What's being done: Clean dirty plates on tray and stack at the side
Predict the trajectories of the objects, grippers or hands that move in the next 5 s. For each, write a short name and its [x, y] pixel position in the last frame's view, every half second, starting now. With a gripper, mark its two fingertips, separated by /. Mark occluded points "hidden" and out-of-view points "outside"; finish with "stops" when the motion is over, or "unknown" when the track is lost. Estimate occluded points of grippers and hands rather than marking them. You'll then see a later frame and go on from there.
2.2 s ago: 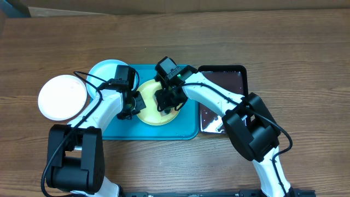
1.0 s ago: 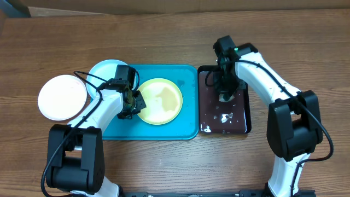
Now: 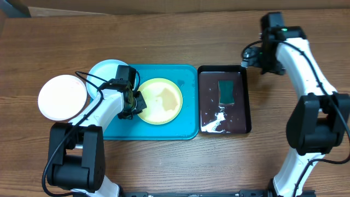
yellow plate: [159, 101] [160, 101] [159, 94] [166, 72] [197, 75] [223, 77] [233, 73] [232, 73] [211, 71] [185, 68] [154, 68]
robot's left gripper: [135, 111]/[138, 110] [138, 110]/[138, 110] [135, 98]/[136, 98] [140, 75]/[140, 75] [173, 78]/[173, 78] [202, 75]/[202, 75] [218, 71]/[218, 71] [217, 70]/[217, 70] [214, 79]/[214, 79] [193, 86]/[193, 86] [118, 76]/[118, 76]
robot's right gripper: [248, 66]/[273, 71] [265, 65]/[291, 73] stops

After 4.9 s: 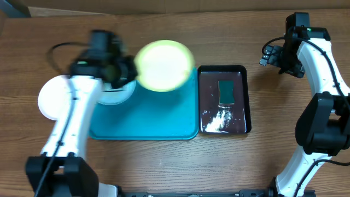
yellow plate: [164, 66] [113, 79] [61, 93] [60, 96] stops
robot's left gripper: [137, 73]/[137, 73] [58, 96]/[58, 95] [33, 114]/[33, 114] [39, 115]/[43, 107] [63, 93]/[73, 83] [77, 80]/[86, 76] [83, 84]/[91, 81] [85, 83]/[90, 82] [86, 82]/[90, 80] stops

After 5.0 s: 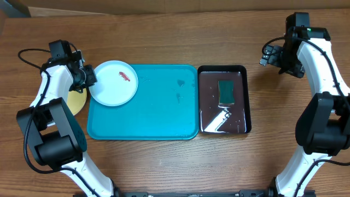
light blue plate: [113, 83] [125, 86] [142, 92] [163, 99] [164, 99] [164, 99] [164, 99] [164, 99] [161, 101] [157, 101] [156, 101]
robot's left gripper: [89, 82]/[92, 80] [96, 85]/[96, 85] [123, 98]/[123, 98] [134, 104]/[144, 102] [139, 111]/[147, 109] [147, 111]/[154, 109] [142, 112]/[147, 109] [142, 116]/[147, 114] [141, 114]/[141, 114] [134, 113]/[134, 113] [134, 112]/[134, 112]

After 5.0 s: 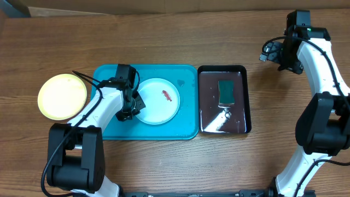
green sponge: [226, 92] [226, 92] [226, 92] [226, 93] [226, 92] [226, 83] [226, 74] [229, 69] [231, 66] [231, 67] [231, 71]
robot's right gripper: [264, 60]/[289, 68] [238, 69]/[257, 74] [216, 82]/[238, 80] [224, 88]/[236, 87] [219, 94]/[234, 93] [227, 94]/[227, 94] [229, 76]/[229, 76] [232, 69]/[232, 69] [233, 66]/[234, 66] [234, 69]/[234, 69] [234, 72]/[234, 72]

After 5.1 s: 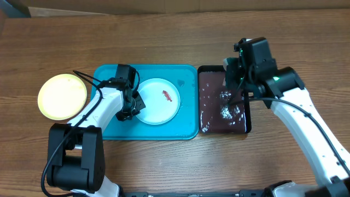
green sponge: [231, 72] [226, 85] [226, 90] [224, 71] [188, 76] hidden hidden [167, 99] [155, 103] [209, 82] [229, 92]
robot's right gripper: [233, 74]/[233, 74] [230, 86]/[230, 86] [229, 89]/[229, 89] [228, 75]/[228, 75] [189, 80]/[189, 80] [169, 89]/[169, 89] [174, 92]/[174, 92] [167, 98]/[167, 98] [158, 101]/[158, 101] [210, 81]/[210, 81] [225, 91]/[233, 90]

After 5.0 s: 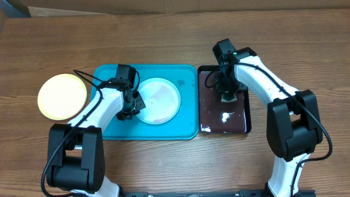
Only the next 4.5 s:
light blue plate: [157, 101] [157, 101] [156, 99] [150, 84] [165, 76] [193, 74] [215, 69] [224, 68] [228, 74] [232, 82]
robot's left gripper: [134, 112]/[134, 111] [133, 113]/[136, 112] [135, 112]/[135, 112] [125, 91]/[125, 91] [139, 70]/[139, 70] [173, 66]/[173, 66] [197, 68]/[197, 68] [210, 69]/[210, 69] [210, 69]/[210, 69] [215, 78]/[215, 78]
robot's right gripper: [225, 91]/[233, 90] [229, 70]/[254, 72] [258, 66]/[282, 75] stops

